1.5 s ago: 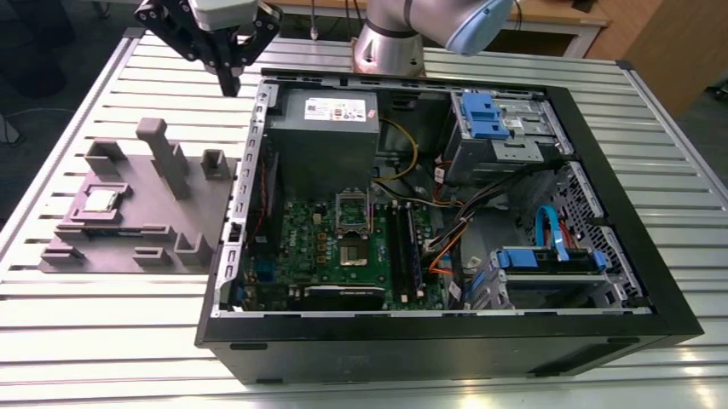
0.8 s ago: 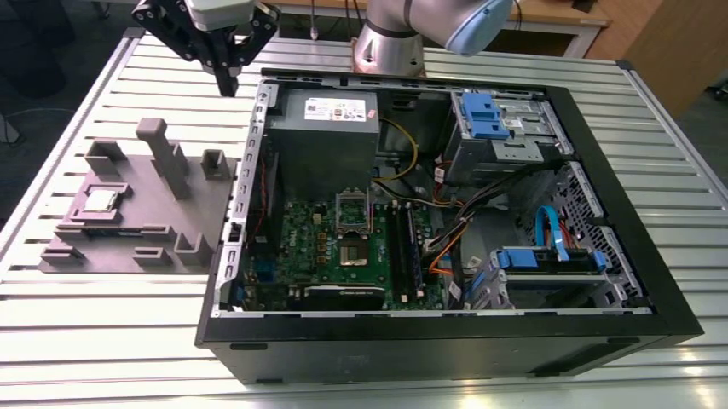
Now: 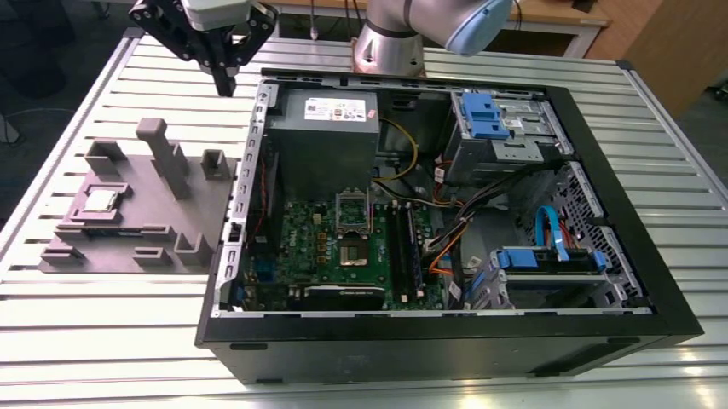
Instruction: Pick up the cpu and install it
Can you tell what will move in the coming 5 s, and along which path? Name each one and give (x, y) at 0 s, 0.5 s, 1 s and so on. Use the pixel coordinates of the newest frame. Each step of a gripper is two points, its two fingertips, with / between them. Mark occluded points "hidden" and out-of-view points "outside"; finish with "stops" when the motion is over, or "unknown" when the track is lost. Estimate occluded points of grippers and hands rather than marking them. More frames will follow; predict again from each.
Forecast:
gripper: (229, 97)/(228, 97) (228, 97)/(227, 97) (226, 97)/(226, 97) (225, 97)/(225, 97) (224, 97)/(224, 97) (223, 97)/(222, 96) (220, 97)/(219, 97) (217, 97)/(216, 97) (215, 97)/(214, 97) stops

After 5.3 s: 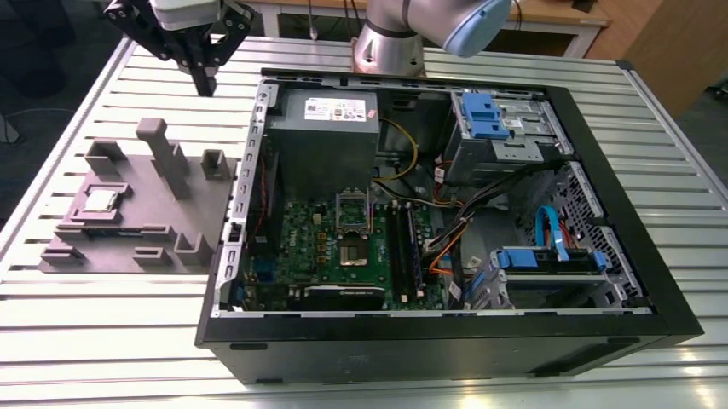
gripper: (209, 97)/(209, 97) (208, 97)/(207, 97) (208, 97)/(207, 97) (205, 97)/(205, 97) (203, 97)/(202, 97) (200, 97)/(200, 97) (198, 97)/(198, 97) (198, 97)/(198, 97) (196, 97)/(196, 97) (193, 97)/(192, 97) (189, 97)/(189, 97)

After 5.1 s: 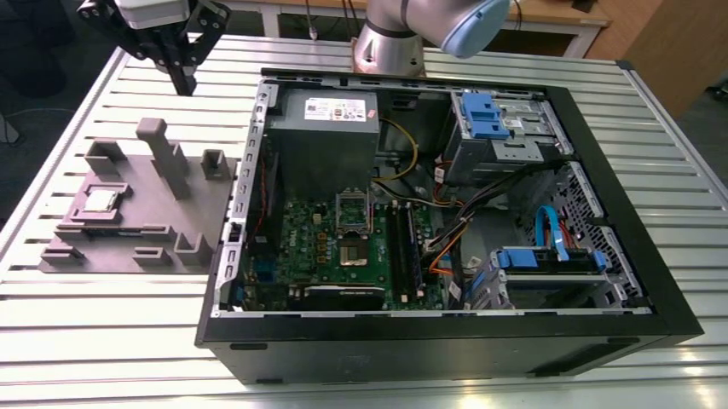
gripper: (189, 97)/(188, 97) (186, 97)/(185, 97) (185, 97)/(185, 97) (184, 97)/(184, 97) (182, 97)/(182, 97) (180, 97)/(180, 97) (179, 97)/(179, 97) (179, 97)/(178, 97) (175, 97)/(175, 97) (170, 97)/(170, 97) (166, 97)/(165, 97)

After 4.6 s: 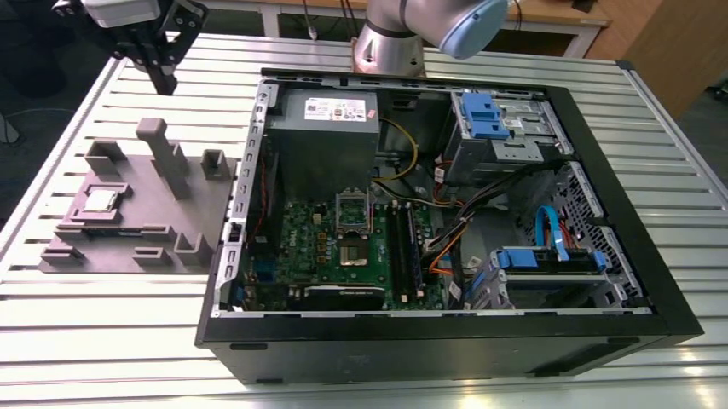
gripper: (169, 97)/(168, 97) (165, 97)/(165, 97) (163, 97)/(163, 97) (162, 97)/(161, 97) (160, 97)/(160, 97) (159, 97)/(159, 97) (158, 97)/(157, 97) (155, 97)/(155, 97) (153, 97)/(152, 97) stops

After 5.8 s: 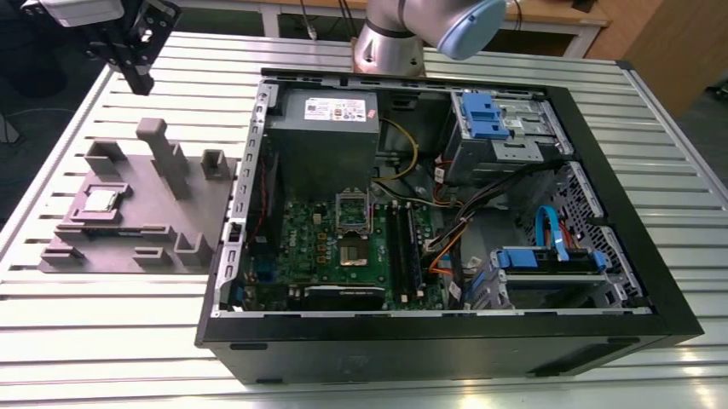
gripper: (145, 97)/(145, 97) (143, 97)/(142, 97) (140, 97)/(140, 97) (137, 97)/(137, 97) (135, 97)/(134, 97) (132, 97)/(131, 97) (129, 97)/(128, 97) (126, 97)/(125, 97) stops

